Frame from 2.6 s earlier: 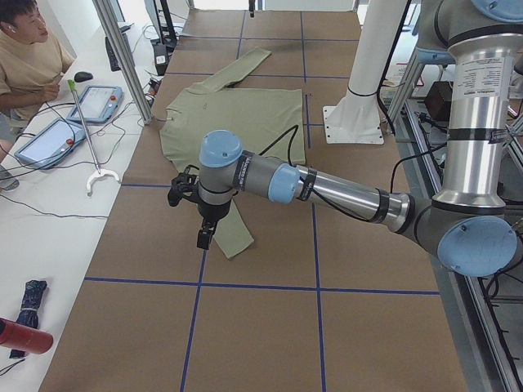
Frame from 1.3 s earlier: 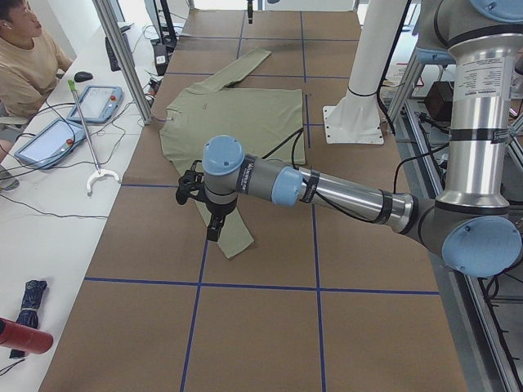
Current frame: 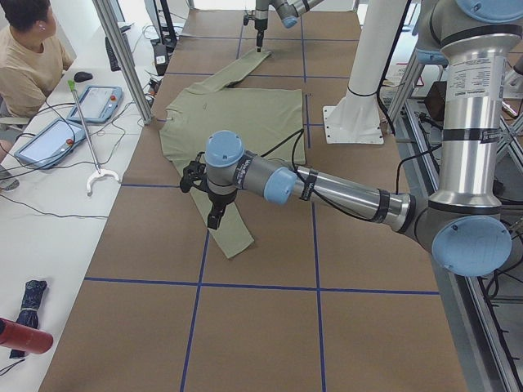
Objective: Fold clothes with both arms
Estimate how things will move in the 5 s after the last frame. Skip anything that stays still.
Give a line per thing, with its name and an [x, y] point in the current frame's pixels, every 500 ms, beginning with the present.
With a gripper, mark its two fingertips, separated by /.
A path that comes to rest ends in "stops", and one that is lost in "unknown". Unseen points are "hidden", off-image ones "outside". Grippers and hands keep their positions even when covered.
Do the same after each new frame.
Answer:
robot's left gripper: [216, 225]/[226, 200] [216, 226]/[227, 201] [217, 226]/[227, 201] [216, 228]/[226, 203] [215, 229]/[226, 204] [215, 228]/[226, 203] [215, 226]/[226, 202] [215, 225]/[225, 201] [214, 226]/[225, 201] [214, 226]/[224, 201] [216, 238]/[225, 214]
robot's right gripper: [259, 54]/[261, 48] [257, 51]/[258, 47] [257, 51]/[258, 47] [257, 51]/[258, 47] [257, 50]/[257, 50] [252, 46]/[252, 46] [239, 60]/[239, 60] [231, 93]/[232, 93] [230, 124]/[230, 124] [225, 132]/[228, 132] [222, 127]/[233, 123]

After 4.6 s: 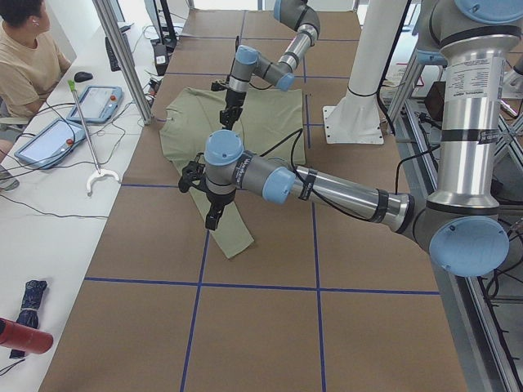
olive green long-sleeve shirt: [228, 140] [228, 140] [228, 140] [228, 140] [228, 140] [228, 140] [228, 140] [229, 135] [229, 131] [230, 127] [232, 126]
robot's left gripper: [214, 226]/[224, 201] [216, 244]/[225, 219] [222, 265]/[228, 241] [226, 264]/[231, 244] [227, 261]/[231, 246] [228, 260]/[232, 248] [234, 247]/[234, 246] [229, 202]/[229, 202] [229, 127]/[229, 126] [236, 82]/[236, 81] [242, 74]/[242, 74]
robot's right gripper: [224, 133]/[228, 131] [223, 124]/[234, 121] [230, 97]/[240, 95] [238, 81]/[246, 80] [239, 78]/[248, 76] [239, 78]/[248, 76] [239, 75]/[248, 73] [240, 72]/[248, 70] [242, 58]/[249, 56] [244, 42]/[251, 39] [246, 39]/[252, 37]

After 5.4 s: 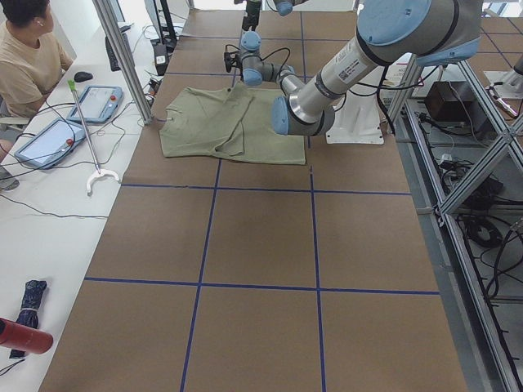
robot's left gripper: [242, 79]/[242, 76] [245, 83]/[243, 66] [248, 105]/[245, 87] [247, 120]/[244, 101] [248, 122]/[245, 104] [248, 123]/[245, 104] [246, 123]/[243, 104] [247, 122]/[243, 103] [254, 126]/[249, 108] [279, 135]/[273, 119] [288, 152]/[281, 137]
robot's right gripper: [245, 39]/[252, 36] [245, 45]/[252, 42] [263, 74]/[271, 70] [285, 90]/[293, 85] [290, 94]/[297, 89] [291, 94]/[299, 90] [294, 95]/[301, 91] [297, 94]/[299, 93] stops

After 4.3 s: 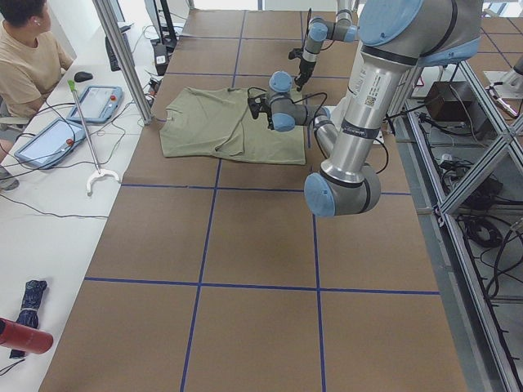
olive green long-sleeve shirt: [234, 124] [234, 124] [234, 124] [234, 124] [234, 124] [234, 124] [238, 122] [242, 120] [241, 119] [232, 121] [222, 123]
robot's left gripper: [270, 128]/[264, 112] [284, 145]/[278, 129] [292, 159]/[285, 144] [297, 165]/[290, 151] [302, 166]/[295, 155] [302, 165]/[299, 158] [304, 153]/[303, 152] [315, 136]/[315, 135] [312, 127]/[311, 126] [266, 122]/[266, 121] [226, 133]/[226, 133]
robot's right gripper: [298, 92]/[299, 92] [299, 92]/[299, 92] [298, 91]/[298, 91] [298, 91]/[298, 91] [298, 91]/[298, 91] [298, 91]/[298, 91] [299, 89]/[299, 88] [308, 80]/[308, 80] [298, 69]/[298, 69] [261, 68]/[261, 68] [230, 73]/[230, 73]

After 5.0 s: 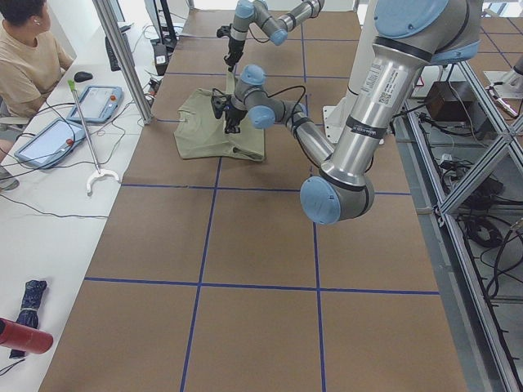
olive green long-sleeve shirt: [222, 122] [221, 123] [219, 124] [218, 124] [217, 124] [217, 124] [218, 124] [228, 120] [238, 115] [251, 111] [265, 107]
robot's left gripper: [227, 133]/[226, 132] [205, 148]/[204, 147] [196, 153]/[196, 152] [192, 153]/[191, 151] [186, 158]/[183, 146] [189, 156]/[186, 144] [190, 155]/[187, 143] [190, 154]/[187, 142] [199, 144]/[197, 132] [220, 133]/[217, 119] [246, 136]/[241, 120]
robot's right gripper: [230, 73]/[231, 72] [213, 82]/[213, 82] [211, 84]/[211, 84] [208, 85]/[211, 83] [217, 83]/[225, 77] [242, 91]/[251, 86] [248, 92]/[254, 89] [253, 89]/[253, 89] [275, 82]/[276, 82] [320, 85]/[320, 85] [319, 85]/[325, 79]

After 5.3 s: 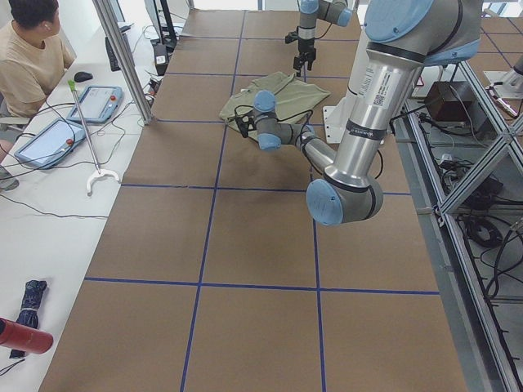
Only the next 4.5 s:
olive green long-sleeve shirt: [273, 105] [273, 105] [273, 105] [273, 105] [269, 106] [254, 112] [239, 117] [234, 119] [232, 121] [230, 122]
robot's left gripper: [262, 140]/[256, 126] [267, 145]/[260, 132] [268, 147]/[262, 135] [268, 149]/[262, 139] [265, 147]/[264, 145] [242, 146]/[242, 145] [186, 131]/[186, 130] [172, 131]/[172, 131] [181, 131]/[180, 123] [194, 138]/[193, 127]
robot's right gripper: [298, 78]/[308, 72] [285, 73]/[296, 69] [284, 74]/[295, 69] [284, 74]/[295, 69] [284, 74]/[295, 69] [284, 74]/[295, 69] [282, 75]/[293, 70] [279, 76]/[290, 71] [273, 87]/[283, 83] [276, 95]/[279, 86]

